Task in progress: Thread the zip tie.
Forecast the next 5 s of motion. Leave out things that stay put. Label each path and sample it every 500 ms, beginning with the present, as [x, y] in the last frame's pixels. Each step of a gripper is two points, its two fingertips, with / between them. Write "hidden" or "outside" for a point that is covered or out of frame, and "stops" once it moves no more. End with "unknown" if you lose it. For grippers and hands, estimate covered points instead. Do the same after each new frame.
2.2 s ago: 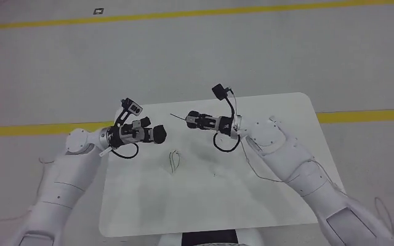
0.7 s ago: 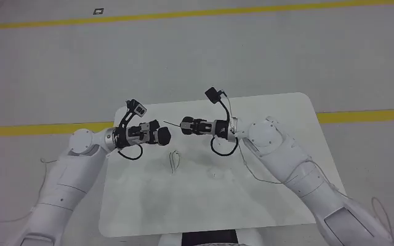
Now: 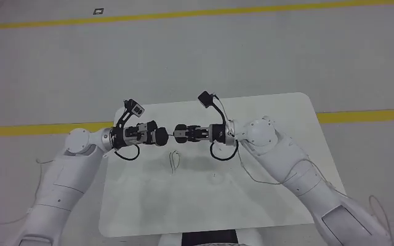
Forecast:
robot's left gripper: [167, 137]/[154, 125] [167, 137]/[154, 125] [167, 137]/[154, 125] [167, 136]/[154, 123] [167, 139]/[155, 126] [170, 136]/[162, 128] [170, 136]/[165, 129] [170, 135]/[166, 130] [170, 134]/[168, 132] stops
robot's right gripper: [173, 134]/[173, 134] [174, 131]/[175, 131] [170, 141]/[170, 141] [172, 140]/[172, 140] [170, 141]/[170, 142] [167, 140]/[167, 140] [171, 135]/[171, 135] stops

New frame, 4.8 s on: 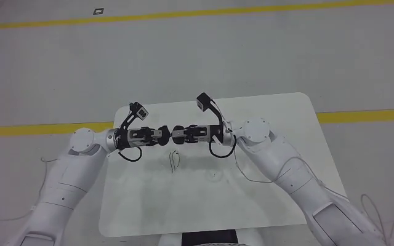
black zip tie: [163, 136] [160, 135] [154, 134] [145, 131] [136, 128] [133, 127] stops
robot's left gripper: [170, 134]/[170, 134] [167, 133]/[167, 133] [165, 134]/[165, 134] [161, 129]/[161, 129] [138, 122]/[138, 121] stops
robot's right gripper: [171, 135]/[171, 135] [172, 130]/[174, 133] [187, 124]/[190, 133] [187, 124]/[190, 133] [187, 124]/[190, 133] [187, 124]/[190, 133] [187, 124]/[190, 133] [173, 136]/[187, 144] [161, 145]/[184, 149] [154, 156]/[184, 154] [151, 158]/[181, 155]

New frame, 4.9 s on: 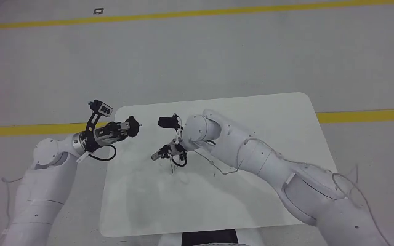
robot's right gripper: [151, 158]/[181, 155] [148, 169]/[179, 162] [147, 170]/[178, 163] [146, 169]/[177, 160] [149, 168]/[180, 158] [152, 164]/[183, 156] [152, 163]/[183, 154] [156, 160]/[175, 154] [159, 155]/[174, 151] [163, 156]/[178, 152] [168, 162]/[180, 159]

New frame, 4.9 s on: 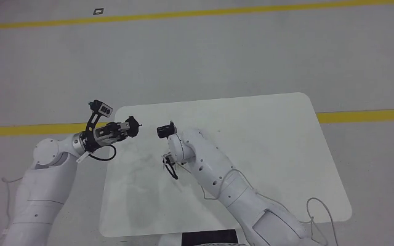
black zip tie: [174, 159] [174, 159] [174, 159] [174, 159] [174, 159] [174, 159] [174, 159] [173, 158] [172, 156] [165, 149] [167, 149]
robot's right gripper: [168, 162]/[181, 158] [169, 160]/[177, 157] [171, 158]/[176, 156] [171, 158]/[178, 155] [174, 157]/[178, 156] [175, 156]/[179, 155] [173, 157]/[179, 155] [177, 156]/[177, 156] [169, 153]/[170, 153] [162, 144]/[163, 144] [165, 146]/[166, 146]

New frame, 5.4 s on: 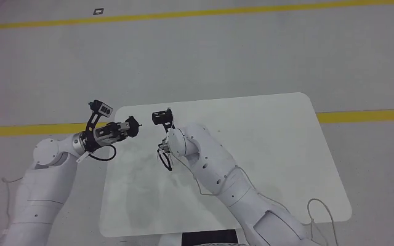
black zip tie: [133, 127] [133, 127] [133, 127] [133, 127] [133, 127] [133, 127] [134, 126] [140, 118] [144, 116] [146, 116] [147, 116]
black zip tie: [169, 149] [175, 140] [181, 129] [179, 122] [179, 121] [169, 105] [164, 97] [161, 96] [160, 97] [158, 99] [156, 100]
robot's left gripper: [138, 124]/[138, 123] [138, 124]/[138, 123] [138, 124]/[138, 123] [138, 124]/[138, 123] [138, 124]/[138, 123] [138, 124]/[138, 123] [138, 124]/[138, 123] [145, 113]/[145, 113] [149, 112]/[149, 112] [152, 110]/[152, 110] [152, 110]/[152, 110]
robot's right gripper: [165, 146]/[165, 146] [172, 143]/[173, 143] [181, 127]/[181, 127] [178, 120]/[178, 120] [179, 119]/[179, 119] [169, 103]/[169, 103] [164, 97]/[164, 98] [163, 94]/[163, 94] [161, 96]/[161, 95] [158, 97]/[158, 97] [156, 98]/[156, 98]

